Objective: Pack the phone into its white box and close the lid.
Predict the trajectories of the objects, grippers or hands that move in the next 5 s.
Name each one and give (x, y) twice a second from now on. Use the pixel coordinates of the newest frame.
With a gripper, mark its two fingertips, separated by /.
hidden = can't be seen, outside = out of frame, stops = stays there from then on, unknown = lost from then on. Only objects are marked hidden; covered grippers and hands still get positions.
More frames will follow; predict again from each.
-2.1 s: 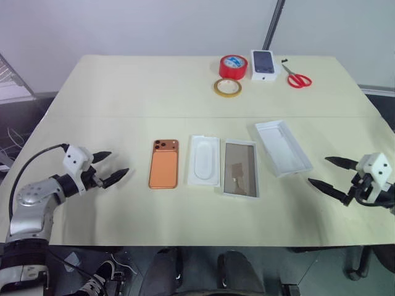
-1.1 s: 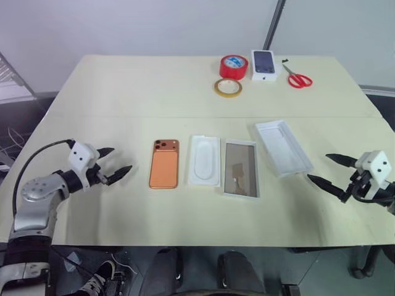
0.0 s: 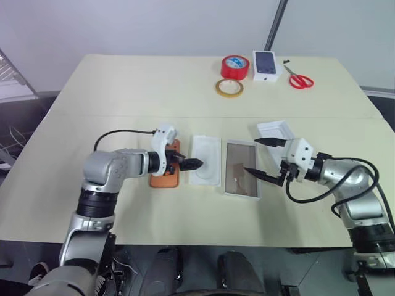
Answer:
white moulded insert tray: (205, 160) (208, 161) (209, 163) (205, 155) (204, 139) (208, 136) (217, 142) (226, 150) (224, 153) stops
white box base with brown interior: (241, 169) (244, 170) (246, 170) (246, 169) (237, 158) (229, 152) (226, 155) (225, 154) (224, 154) stops
left gripper: (195, 162)/(204, 163) (204, 163)/(209, 160) (201, 162)/(205, 160) (195, 154)/(197, 153) (193, 140)/(195, 139) (197, 137)/(199, 136) (206, 143)/(208, 142) (214, 142)/(219, 139) (195, 132)/(205, 131) (155, 125)/(169, 135) (144, 129)/(159, 140)
right gripper: (254, 140)/(243, 167) (257, 139)/(245, 166) (255, 151)/(246, 179) (248, 178)/(244, 195) (234, 182)/(232, 188) (236, 171)/(233, 180) (253, 161)/(248, 179) (263, 147)/(258, 161) (245, 142)/(241, 150) (223, 159)/(222, 162) (216, 158)/(215, 160)

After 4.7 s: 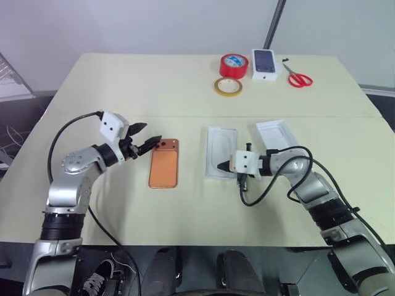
orange phone: (164, 163) (164, 163) (164, 163) (164, 163) (165, 163) (167, 160) (168, 158) (166, 159) (167, 155) (174, 139) (183, 142)
white moulded insert tray: (222, 152) (220, 153) (220, 154) (219, 154) (221, 154) (220, 154) (220, 155) (219, 154) (218, 154) (215, 156) (207, 157)
white box base with brown interior: (222, 154) (220, 155) (220, 155) (219, 155) (221, 155) (220, 156) (220, 156) (219, 155) (218, 155) (215, 157) (207, 158)
left gripper: (147, 124)/(162, 136) (142, 132)/(157, 142) (142, 146)/(153, 149) (147, 162)/(152, 158) (156, 163)/(160, 158) (163, 162)/(167, 159) (171, 161)/(173, 159) (169, 160)/(171, 159) (170, 156)/(172, 155) (176, 141)/(179, 138) (186, 144)/(188, 142)
right gripper: (217, 165)/(217, 167) (215, 154)/(215, 156) (203, 146)/(203, 147) (180, 152)/(180, 154) (181, 158)/(181, 160) (181, 159)/(181, 161) (180, 160)/(180, 162) (199, 164)/(199, 179) (210, 171)/(210, 190) (210, 178)/(210, 184) (220, 167)/(217, 182)

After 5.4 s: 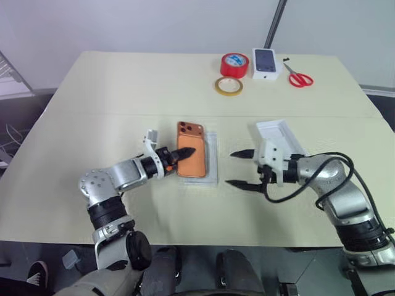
orange phone: (191, 150) (199, 156) (202, 159) (201, 160) (200, 160) (198, 159) (197, 159) (198, 158) (202, 158) (218, 159) (235, 160)
white moulded insert tray: (201, 158) (200, 158) (201, 158) (201, 158) (200, 158) (200, 158) (199, 158) (199, 158) (203, 158) (219, 160) (235, 161)
white box base with brown interior: (201, 159) (200, 159) (201, 159) (201, 159) (200, 159) (200, 159) (199, 159) (199, 159) (203, 159) (219, 160) (235, 162)
white box lid with orange phone picture: (283, 147) (283, 147) (283, 147) (283, 147) (283, 147) (283, 147) (283, 147) (283, 147) (285, 148) (292, 151) (299, 154)
left gripper: (194, 151)/(196, 149) (197, 152)/(203, 147) (194, 148)/(203, 139) (165, 142)/(181, 145) (159, 142)/(177, 150) (160, 143)/(177, 155) (161, 144)/(179, 158) (162, 147)/(180, 160) (167, 150)/(183, 161) (192, 155)/(200, 161) (216, 159)/(218, 161)
right gripper: (230, 155)/(225, 181) (232, 149)/(226, 174) (232, 146)/(225, 171) (223, 153)/(221, 160) (216, 152)/(215, 154) (209, 147)/(208, 149) (199, 154)/(198, 156) (197, 151)/(196, 153) (205, 147)/(205, 149) (228, 152)/(228, 154) (251, 158)/(251, 160)

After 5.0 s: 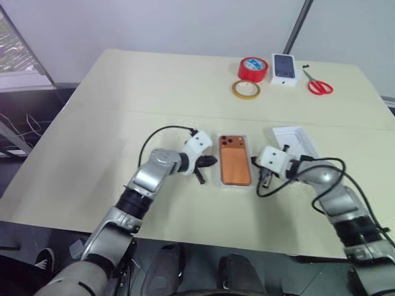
orange phone: (235, 160) (248, 165) (246, 165) (242, 164) (240, 163) (239, 163) stops
white moulded insert tray: (235, 161) (248, 166) (246, 165) (242, 164) (240, 164) (239, 163) stops
white box base with brown interior: (235, 162) (247, 166) (246, 166) (242, 165) (240, 165) (239, 164) (238, 163) stops
white box lid with orange phone picture: (299, 154) (299, 154) (295, 152) (289, 150) (287, 149) (286, 148) (286, 147) (281, 146) (283, 149) (280, 148) (276, 146)
left gripper: (216, 159)/(218, 161) (229, 161)/(230, 163) (227, 164)/(228, 165) (217, 156)/(219, 157) (201, 144)/(207, 164) (194, 144)/(202, 170) (191, 147)/(198, 175) (192, 145)/(200, 174) (195, 146)/(203, 174) (196, 146)/(205, 174) (197, 146)/(206, 173)
right gripper: (251, 158)/(251, 160) (265, 165)/(265, 167) (262, 161)/(262, 163) (263, 153)/(262, 157) (279, 139)/(262, 153) (277, 149)/(261, 159) (269, 166)/(259, 166) (271, 163)/(267, 167) (273, 165)/(271, 169) (271, 164)/(269, 166) (268, 162)/(265, 163)

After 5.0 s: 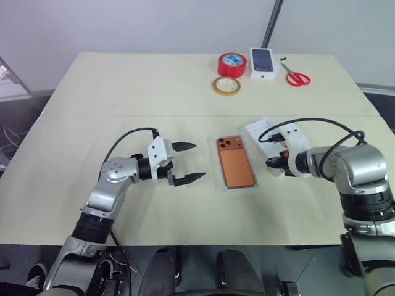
white box lid with orange phone picture: (276, 146) (246, 112) (216, 139) (207, 154) (217, 154) (226, 156) (233, 159) (240, 161) stops
left gripper: (197, 146)/(206, 173) (196, 143)/(206, 169) (186, 132)/(195, 150) (191, 151)/(194, 156) (208, 153)/(210, 155) (214, 155)/(216, 157) (216, 159)/(217, 161) (219, 160)/(221, 162) (224, 159)/(225, 161) (230, 150)/(232, 152) (222, 140)/(231, 153)
right gripper: (268, 162)/(265, 163) (239, 127)/(237, 126) (216, 153)/(214, 151) (207, 165)/(205, 163) (224, 159)/(221, 156) (239, 154)/(236, 152) (251, 149)/(250, 149) (259, 147)/(258, 149) (260, 149)/(259, 151) (255, 154)/(254, 155) (252, 154)/(245, 163)

